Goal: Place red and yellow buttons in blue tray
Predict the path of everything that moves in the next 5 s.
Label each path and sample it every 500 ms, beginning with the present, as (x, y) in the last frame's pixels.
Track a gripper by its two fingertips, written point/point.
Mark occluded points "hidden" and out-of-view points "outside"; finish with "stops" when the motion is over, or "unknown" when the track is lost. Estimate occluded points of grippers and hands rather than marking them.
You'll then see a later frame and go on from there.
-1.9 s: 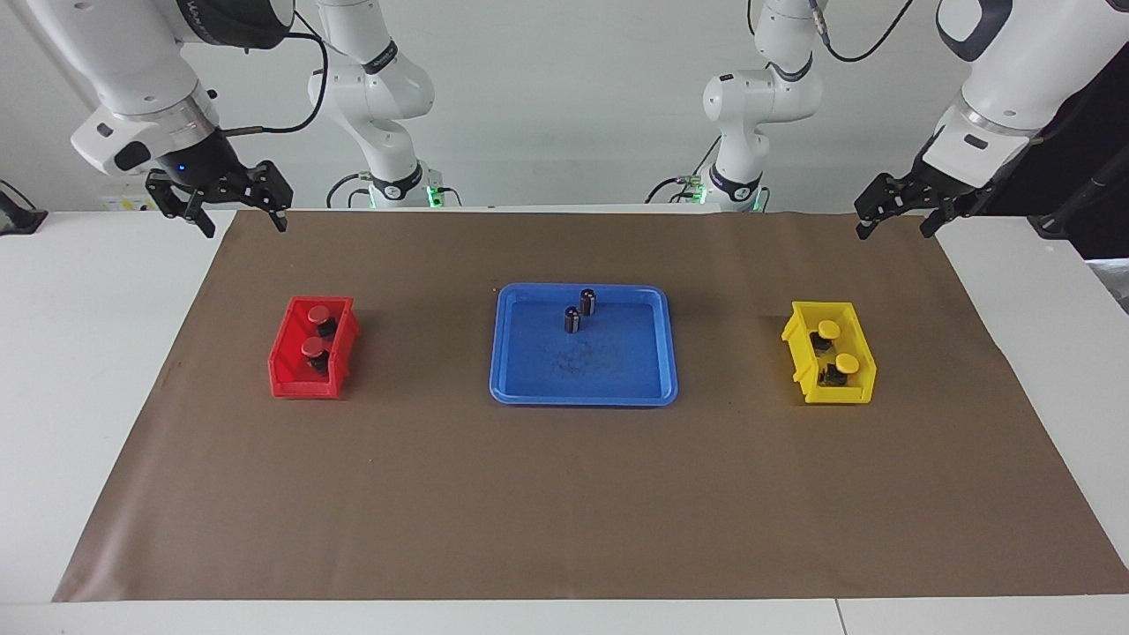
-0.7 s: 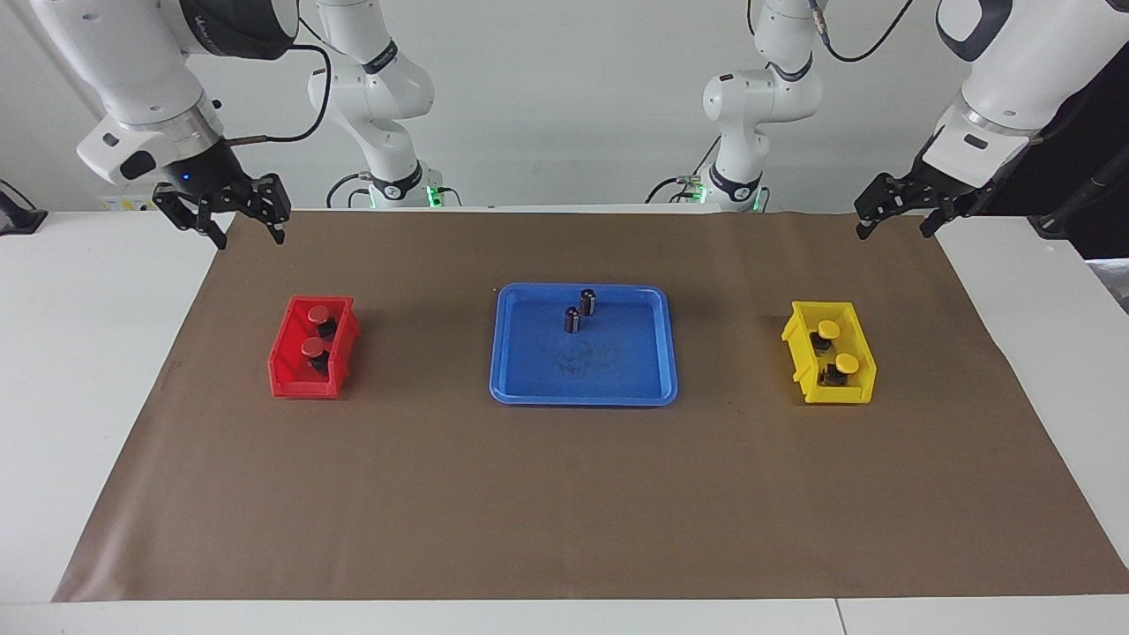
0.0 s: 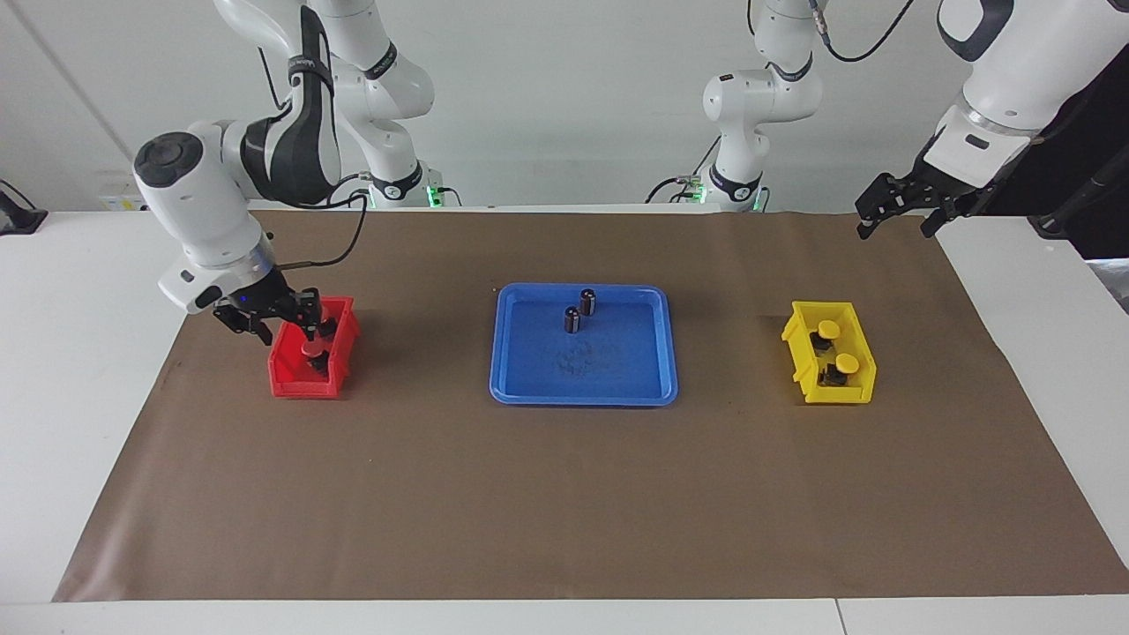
red push button: (316, 355) (316, 355) (316, 355) (316, 355) (316, 355) (314, 353) (288, 337) (397, 330) (538, 328) (570, 349) (571, 353)
robot's left gripper: (868, 234)/(927, 232) (874, 235)/(933, 232) (874, 235)/(933, 232) (874, 235)/(933, 232) (875, 235)/(933, 232) (880, 236)/(937, 232) (887, 271)/(941, 265) (872, 334)/(907, 329) (850, 365)/(885, 359) (841, 368)/(875, 362) (831, 367)/(865, 362)
robot's right gripper: (272, 344)/(311, 341) (287, 353)/(323, 350) (290, 353)/(325, 350) (291, 352)/(325, 350) (295, 353)/(327, 350) (302, 353)/(324, 351) (268, 334)/(294, 330) (372, 327)/(399, 324) (527, 321)/(552, 321) (560, 345)/(582, 346) (561, 349)/(582, 350)

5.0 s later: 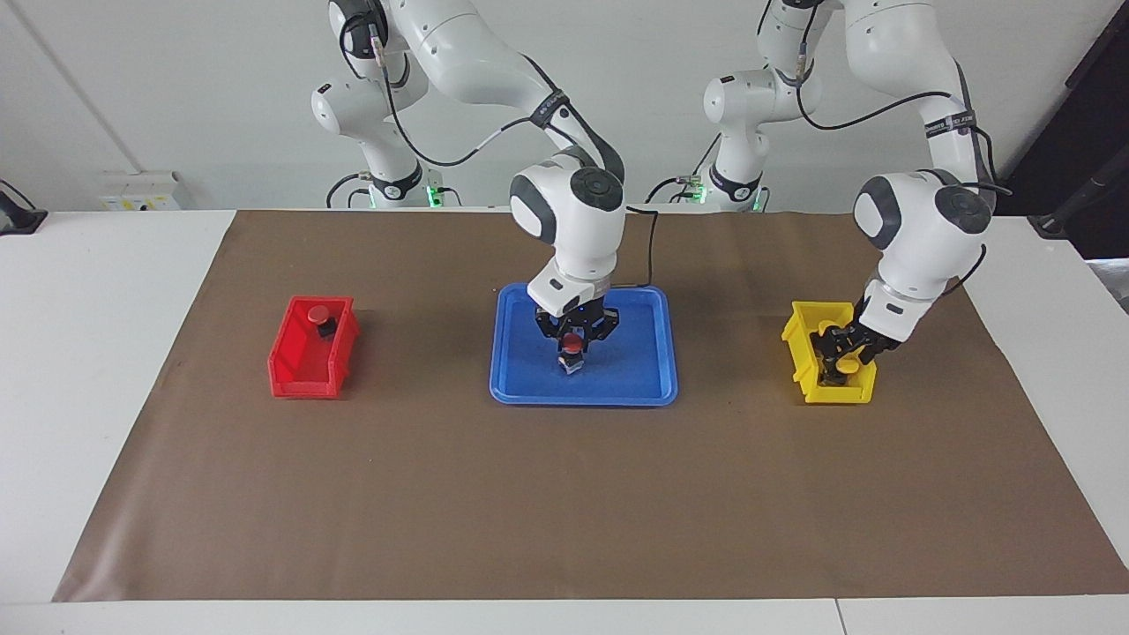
red push button: (323, 321) (323, 321) (323, 321) (323, 321) (323, 321) (323, 321) (323, 321) (323, 321) (322, 321) (319, 318) (375, 324)
yellow push button: (840, 369) (840, 369) (840, 369) (838, 344) (732, 335) (630, 336) (618, 345) stops
robot's left gripper: (830, 367)/(864, 362) (828, 366)/(861, 361) (835, 367)/(855, 363) (855, 331)/(877, 327) (718, 331)/(738, 324) (621, 335)/(639, 328) (609, 345)/(627, 338) (603, 350)/(632, 339) (700, 342)/(749, 331) (880, 263)/(939, 264) (842, 307)/(894, 306)
robot's right gripper: (561, 349)/(583, 350) (554, 345)/(592, 348) (427, 325)/(477, 328) (284, 302)/(328, 299) (293, 315)/(330, 312) (294, 322)/(328, 320) (299, 323)/(330, 319) (299, 322)/(330, 319) (303, 324)/(333, 321) (309, 325)/(331, 322) (288, 315)/(313, 309)

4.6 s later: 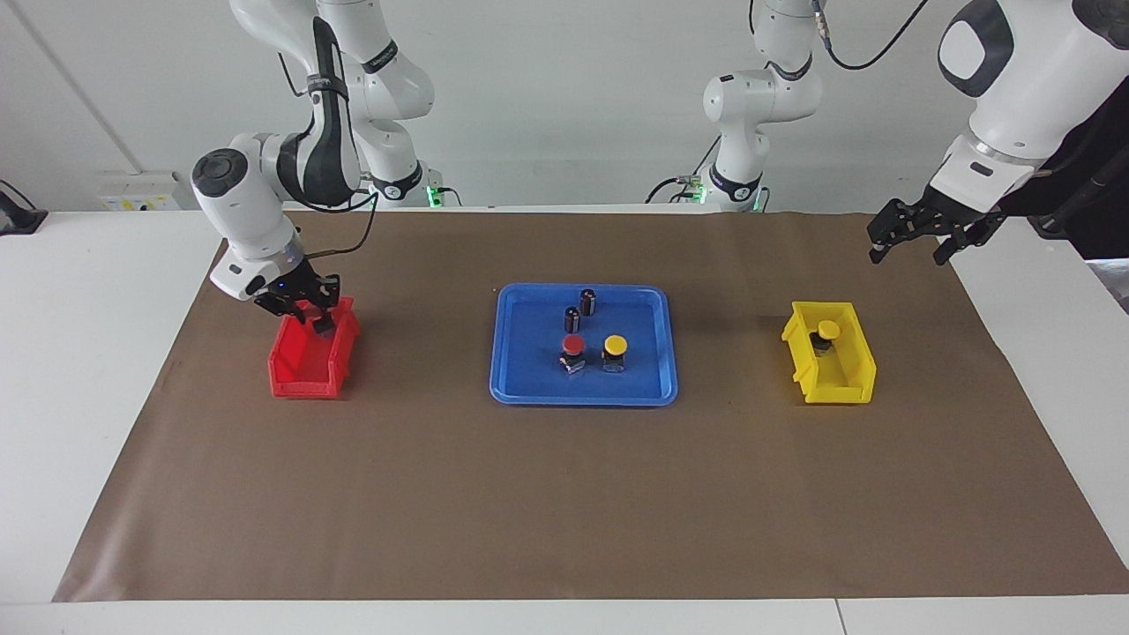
red push button: (317, 317) (396, 326) (474, 335) (520, 343) stops
yellow push button: (824, 335) (824, 335) (824, 335) (824, 335) (826, 335) (836, 332) (846, 329) (791, 330) (713, 332) (666, 338) (660, 348)
robot's left gripper: (879, 259)/(938, 260) (832, 318)/(878, 317) (823, 328)/(854, 326) (824, 329)/(854, 326) (821, 332)/(853, 329) (818, 335)/(849, 331) (829, 335)/(848, 332) (844, 283)/(867, 277) (696, 323)/(715, 318) (658, 337)/(677, 332) (656, 344)/(674, 339)
robot's right gripper: (304, 321)/(327, 318) (314, 318)/(340, 313) (500, 329)/(524, 327) (510, 348)/(532, 346) (509, 352)/(531, 350) (483, 351)/(527, 348) (344, 281)/(405, 287) (245, 223)/(311, 227) (229, 227)/(295, 228) (231, 226)/(298, 227) (231, 218)/(297, 218)

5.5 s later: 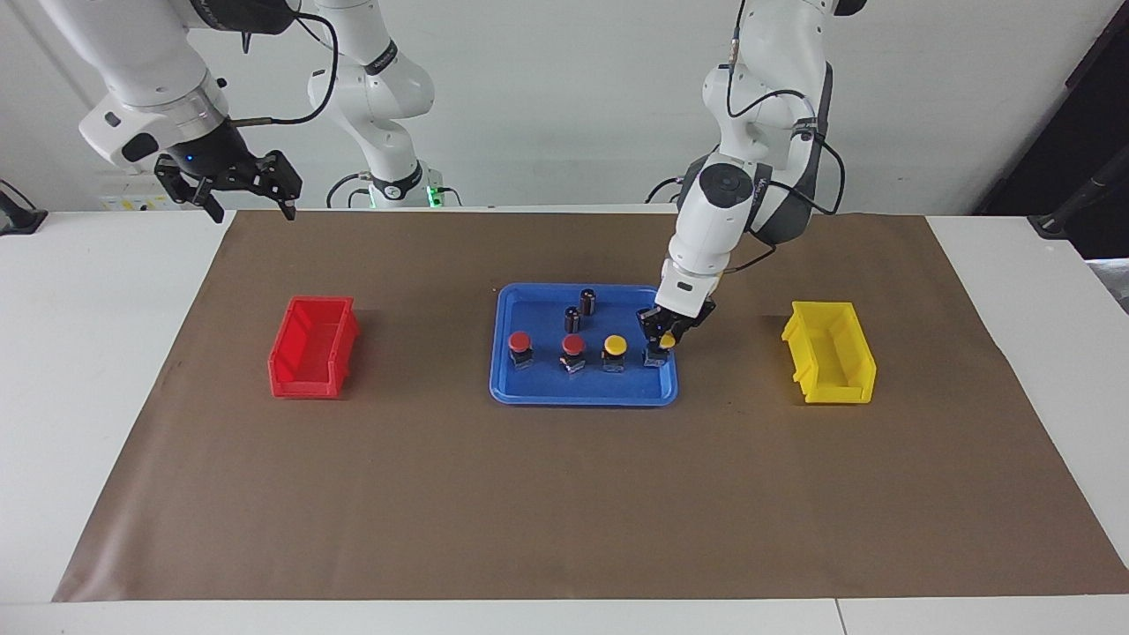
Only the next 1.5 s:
robot's left gripper: (655, 347)/(673, 342) (648, 348)/(682, 338) (696, 337)/(744, 328) (849, 280)/(907, 276)

